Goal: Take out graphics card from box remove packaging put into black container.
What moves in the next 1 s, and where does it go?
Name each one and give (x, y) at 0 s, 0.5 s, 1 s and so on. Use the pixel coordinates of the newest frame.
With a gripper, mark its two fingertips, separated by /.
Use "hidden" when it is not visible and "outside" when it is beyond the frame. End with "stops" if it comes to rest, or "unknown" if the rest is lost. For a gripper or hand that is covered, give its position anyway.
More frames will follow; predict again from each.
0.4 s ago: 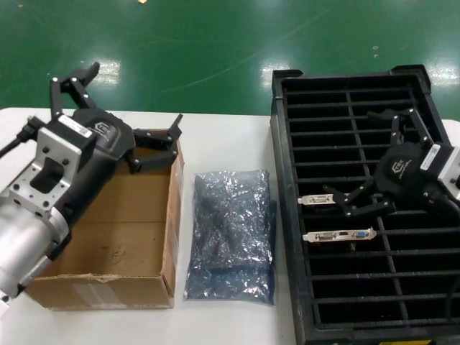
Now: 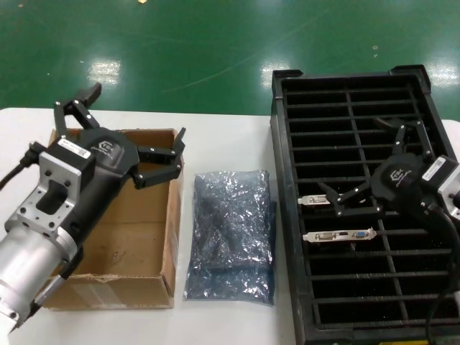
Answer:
robot's left gripper: (100, 91)/(182, 133) (92, 124)/(173, 153) (78, 165)/(156, 182)
robot's right gripper: (325, 181)/(379, 122) (337, 182)/(404, 139) (365, 195)/(440, 171)

